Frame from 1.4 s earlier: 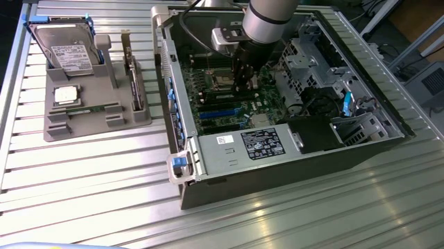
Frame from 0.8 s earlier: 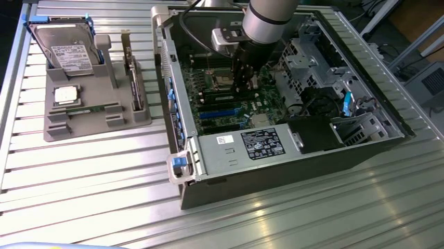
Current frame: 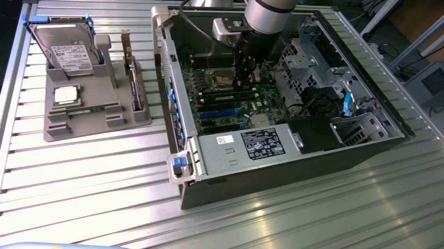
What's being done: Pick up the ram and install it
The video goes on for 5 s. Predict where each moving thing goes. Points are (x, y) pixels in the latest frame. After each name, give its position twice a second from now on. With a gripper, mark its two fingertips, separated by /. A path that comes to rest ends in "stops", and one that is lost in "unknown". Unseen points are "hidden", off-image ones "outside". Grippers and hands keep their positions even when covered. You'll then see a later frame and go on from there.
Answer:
black robot gripper: (236, 88)/(235, 86) (245, 86)/(245, 84) (255, 84)/(254, 82) (263, 82)/(262, 80) (268, 83)/(267, 81) (272, 83)/(271, 81) (274, 80)/(274, 77) (271, 81)/(271, 79) (264, 86)/(264, 84) (258, 89)/(257, 87) (257, 90)/(256, 88)

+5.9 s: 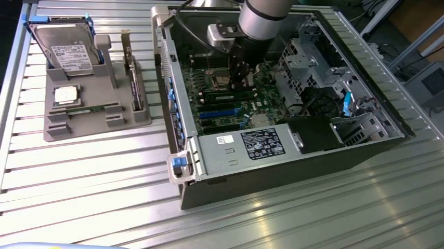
black robot gripper: (231, 92)/(230, 90) (227, 92)/(226, 90) (222, 93)/(222, 91) (218, 93)/(217, 91) (222, 93)/(222, 90) (232, 91)/(231, 89) (242, 89)/(241, 87) (249, 87)/(249, 85) (257, 85)/(256, 83) (265, 83)/(264, 81) (273, 77)/(272, 75)

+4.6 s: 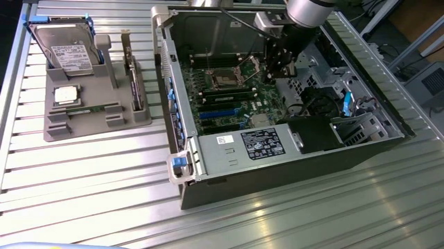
black robot gripper: (266, 82)/(266, 80) (275, 76)/(274, 74) (278, 73)/(278, 71) stops

